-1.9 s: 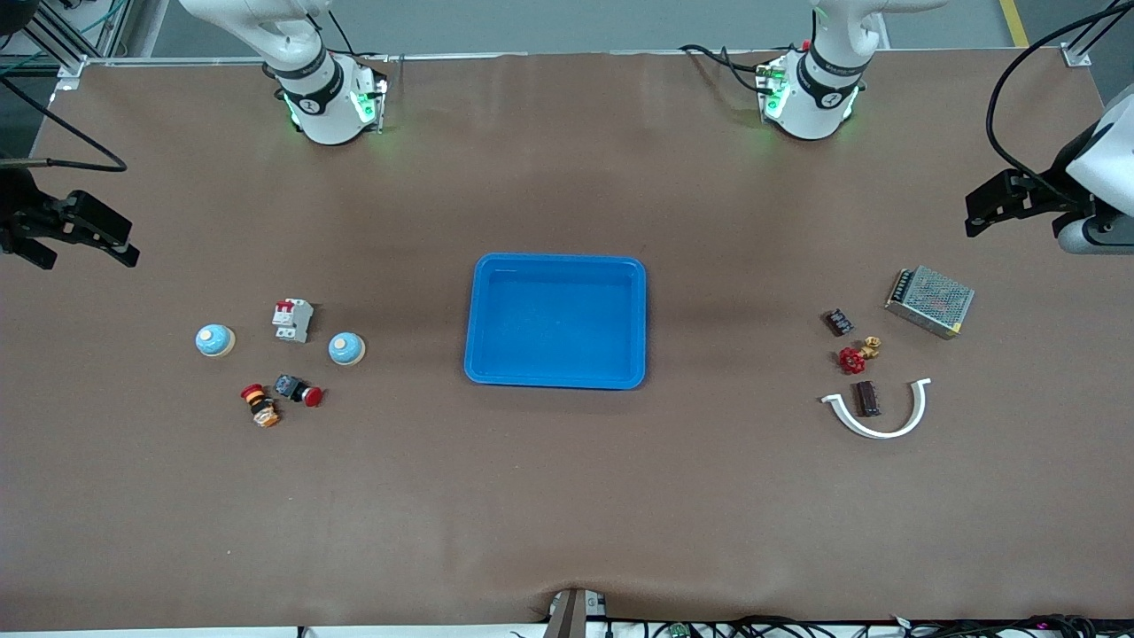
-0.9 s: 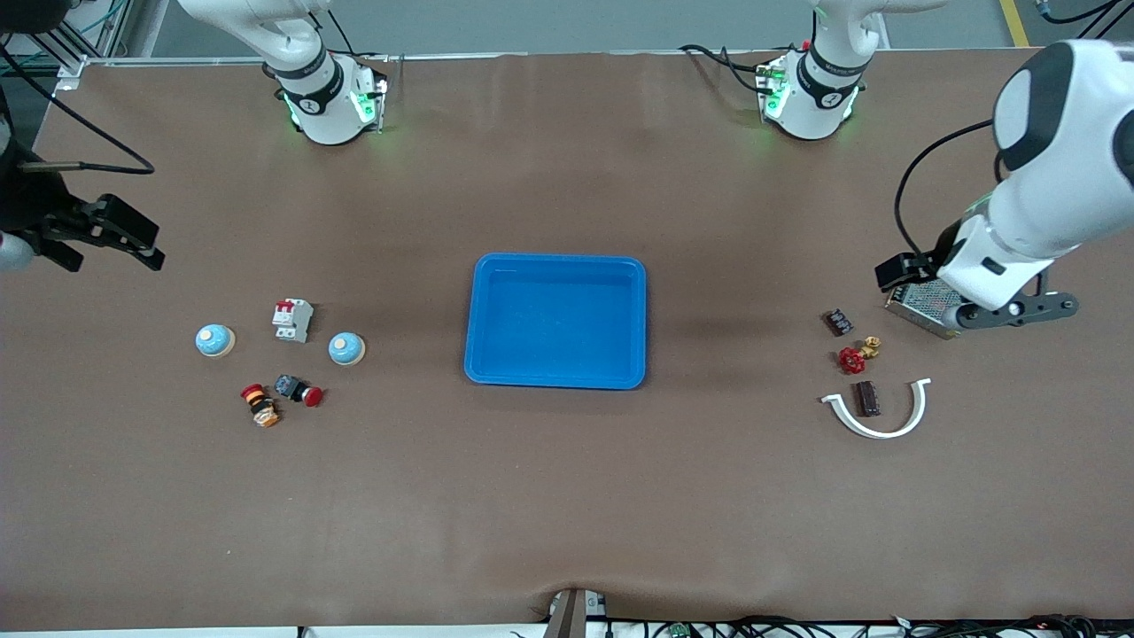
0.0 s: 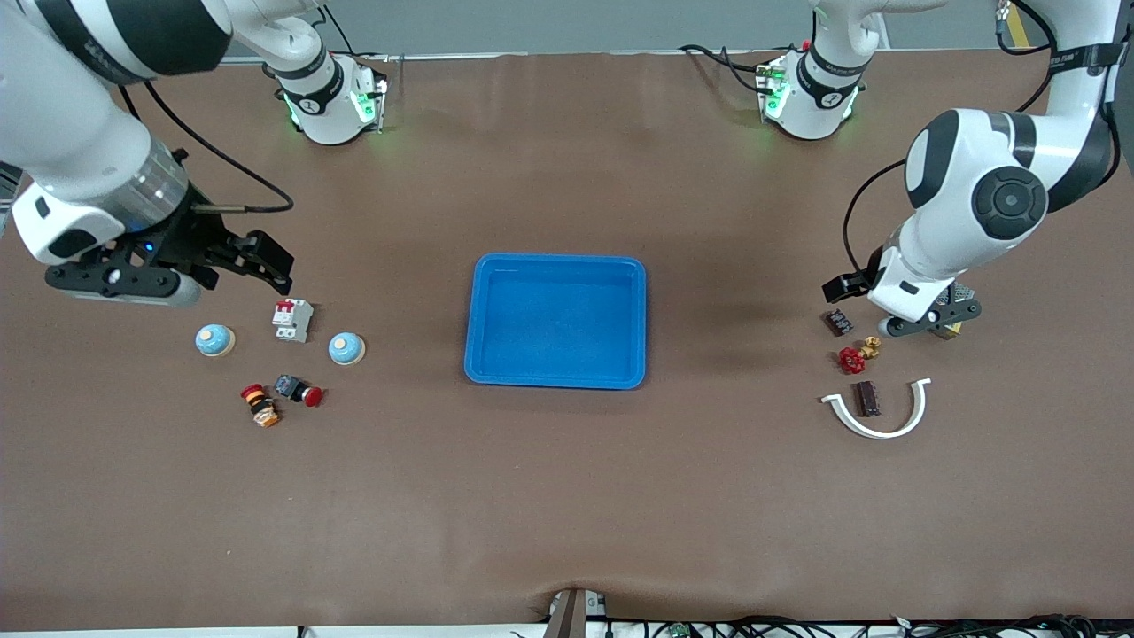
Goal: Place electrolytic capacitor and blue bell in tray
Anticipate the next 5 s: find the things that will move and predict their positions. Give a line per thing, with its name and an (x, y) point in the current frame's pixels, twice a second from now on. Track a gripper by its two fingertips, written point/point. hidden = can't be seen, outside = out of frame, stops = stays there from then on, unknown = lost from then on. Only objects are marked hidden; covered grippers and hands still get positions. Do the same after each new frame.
robot's left gripper: (833, 298)/(885, 284) (822, 294)/(870, 279) (817, 299)/(859, 278) (811, 303)/(849, 281) (815, 315)/(848, 294) (816, 323)/(846, 305) (835, 327)/(849, 318) (837, 336)/(850, 327) (812, 345)/(825, 335) (736, 337)/(750, 327) (677, 329)/(690, 318)
robot's right gripper: (219, 284)/(287, 289) (249, 316)/(313, 322) (269, 333)/(330, 338) (285, 338)/(345, 342) (295, 329)/(354, 331) (301, 314)/(359, 315) (297, 316)/(354, 314) (292, 318)/(347, 311) (293, 342)/(346, 326) (287, 363)/(336, 344) (303, 363)/(349, 344)

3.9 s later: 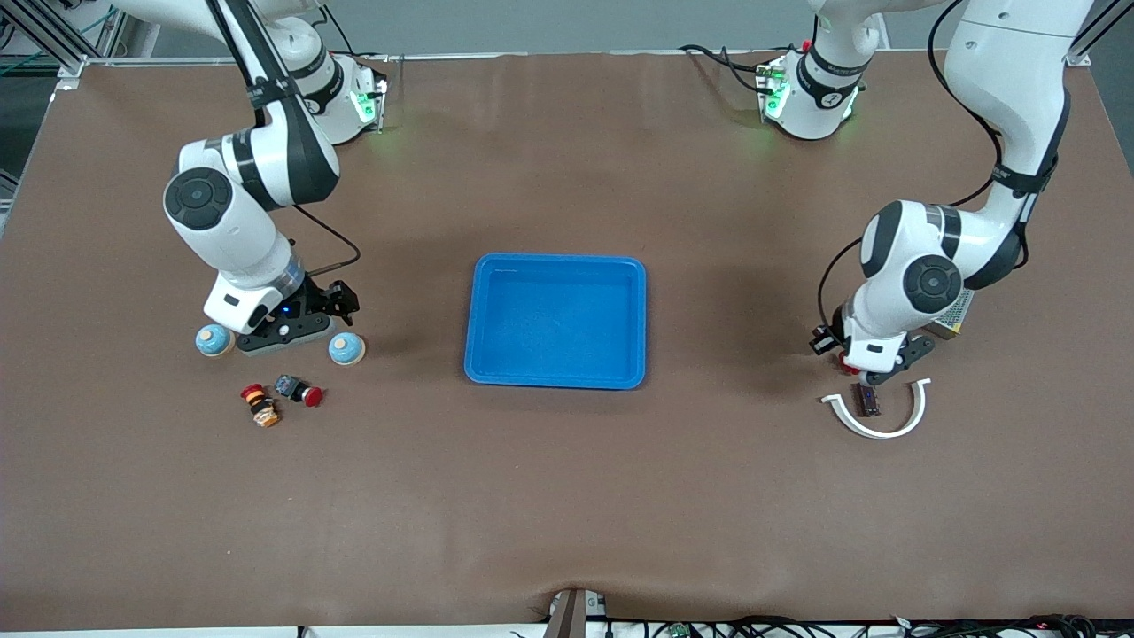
robot's left gripper: (820, 343)/(833, 335) (749, 340)/(763, 330) (688, 329)/(701, 318) (630, 329)/(642, 318) (610, 312)/(622, 301) (606, 306)/(618, 296) (598, 317)/(625, 293) (632, 339)/(666, 305) (689, 367)/(720, 329) (771, 390)/(804, 352) (822, 399)/(857, 363)
robot's right gripper: (293, 337)/(347, 322) (285, 362)/(334, 343) (301, 364)/(347, 344) (308, 360)/(353, 341) (313, 361)/(357, 342) (318, 360)/(361, 340) (321, 358)/(364, 339) (322, 359)/(365, 340) (329, 359)/(362, 344) (332, 360)/(361, 346) (344, 345)/(376, 334)

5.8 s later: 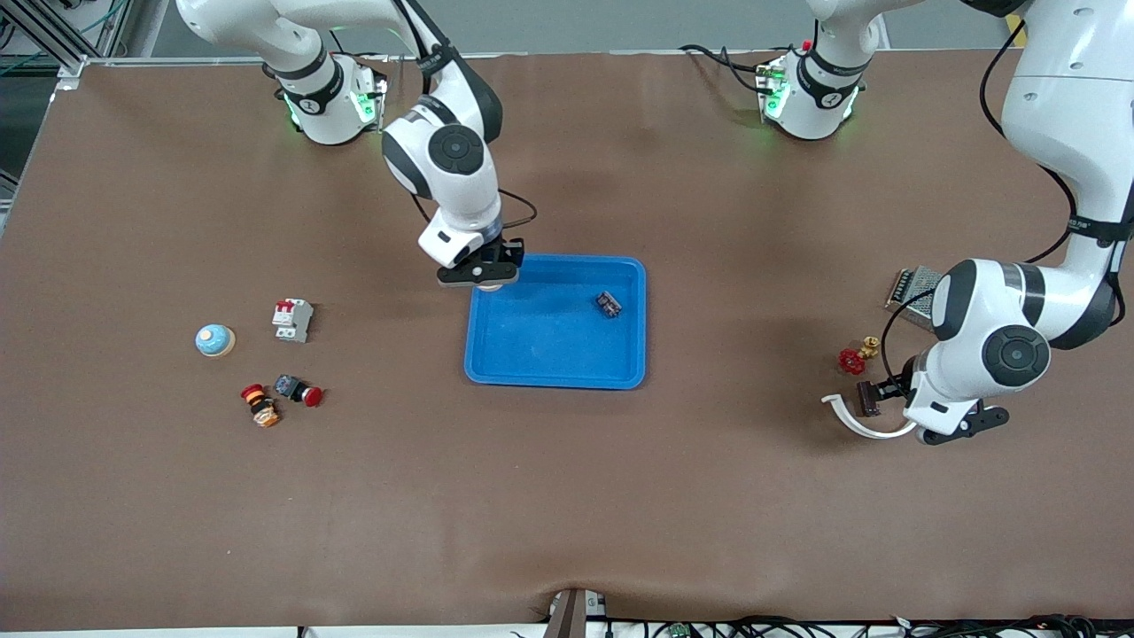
blue bell: (494, 276) (516, 284) stops
robot's left gripper: (879, 391)/(915, 379) (865, 396)/(899, 387) (853, 400)/(881, 393) (860, 399)/(875, 396) (852, 395)/(867, 391) (797, 388)/(811, 381) (721, 375)/(732, 365) (653, 361)/(662, 348) (611, 358)/(617, 345) (602, 352)/(607, 339) (602, 360)/(612, 335)
robot's right gripper: (471, 277)/(503, 274) (500, 284)/(530, 283) (505, 290)/(535, 289) (500, 288)/(543, 287) (479, 283)/(526, 281) (406, 280)/(457, 271) (322, 282)/(374, 266) (236, 301)/(287, 280) (195, 320)/(244, 295) (185, 335)/(232, 310) (179, 339)/(224, 313)

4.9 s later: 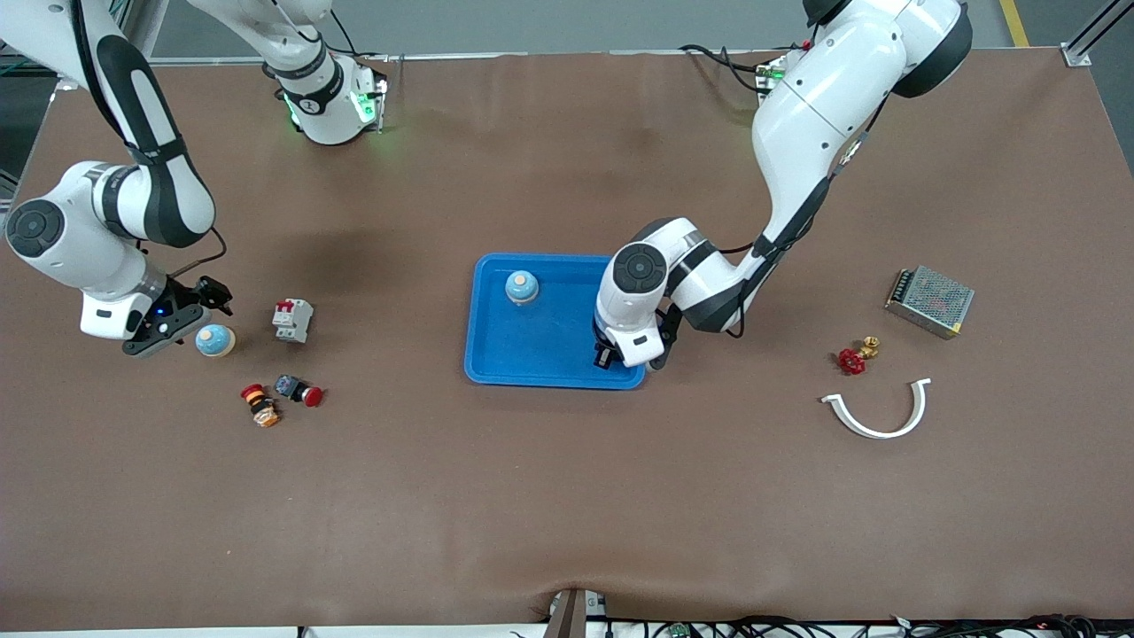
robot's left gripper: (603, 358)/(611, 337) (598, 385)/(615, 344) (623, 400)/(646, 358) (670, 396)/(702, 354) (743, 385)/(783, 344) (822, 372)/(867, 333) (894, 347)/(945, 310) (939, 317)/(1001, 289) (1003, 251)/(1075, 232) (1000, 220)/(1077, 210) (991, 204)/(1068, 196)
robot's right gripper: (180, 339)/(225, 313) (183, 342)/(226, 316) (184, 344)/(227, 318) (182, 346)/(223, 319) (185, 348)/(226, 321) (186, 352)/(227, 325) (187, 353)/(227, 327) (188, 354)/(229, 327) (198, 351)/(224, 333) stops

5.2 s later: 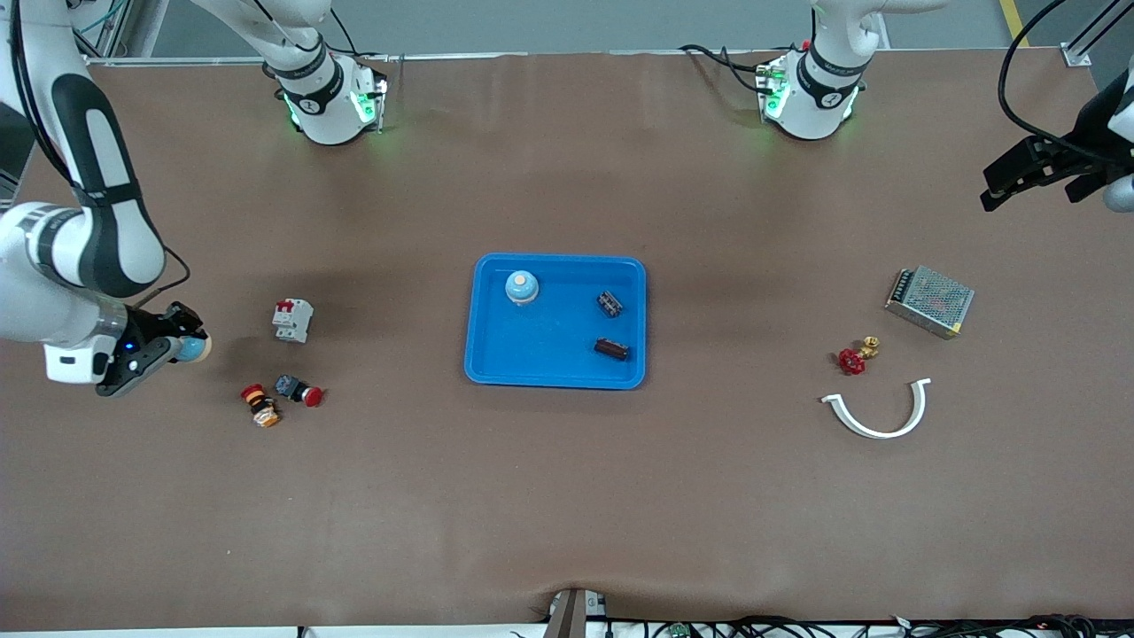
blue bell: (191, 346) (250, 331) (309, 316) (391, 299) (459, 293) hidden hidden hidden (514, 339) stops
robot's left gripper: (987, 205)/(1064, 197) (970, 208)/(1047, 202) (966, 213)/(1042, 207) (966, 219)/(1042, 213) (966, 220)/(1041, 214) (962, 222)/(1037, 216) stops
robot's right gripper: (175, 357)/(202, 335) (184, 344)/(217, 324) (279, 316)/(317, 304) (380, 291)/(420, 286) (435, 291)/(474, 289) (479, 305)/(516, 304) (502, 314)/(536, 314) (496, 328)/(529, 327) (497, 336)/(529, 336) stops

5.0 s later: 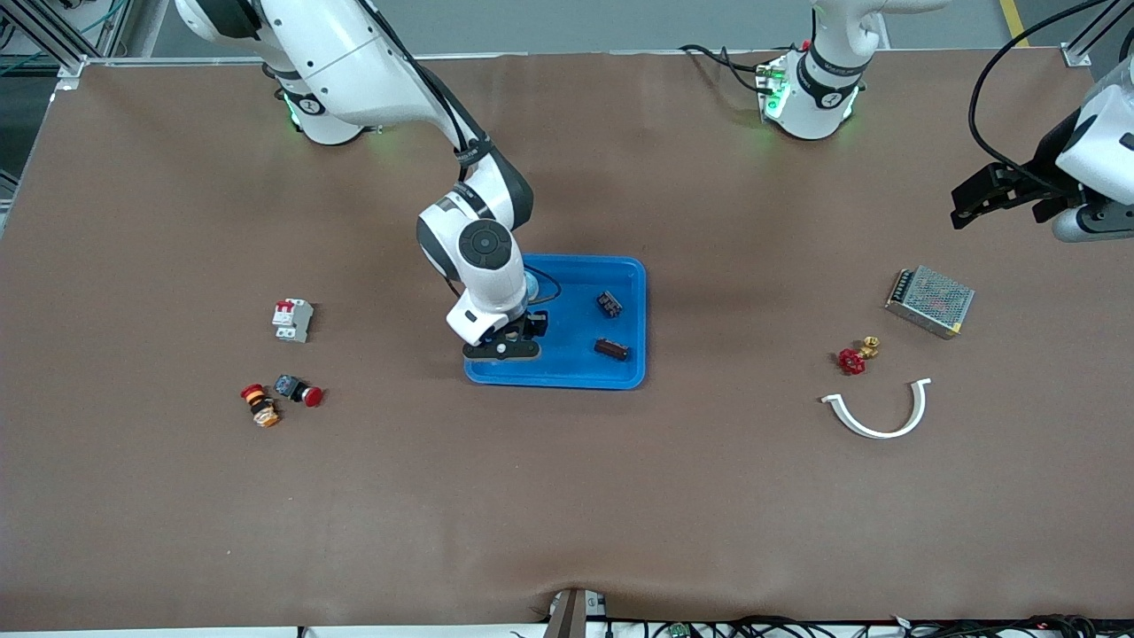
robot's left gripper: (957, 223)/(1031, 217) (955, 231)/(1029, 225) (955, 236)/(1029, 230) (952, 238)/(1025, 232) (951, 238)/(1024, 233) (950, 238)/(1024, 233) (940, 237)/(1013, 233) stops
robot's right gripper: (497, 341)/(527, 340) (498, 341)/(529, 340) (491, 339)/(535, 337) (479, 306)/(529, 305) (423, 251)/(483, 247) (276, 234)/(347, 227) (58, 239)/(136, 231) (41, 236)/(120, 229) (43, 233)/(120, 230) (44, 224)/(119, 223) (32, 215)/(108, 215)

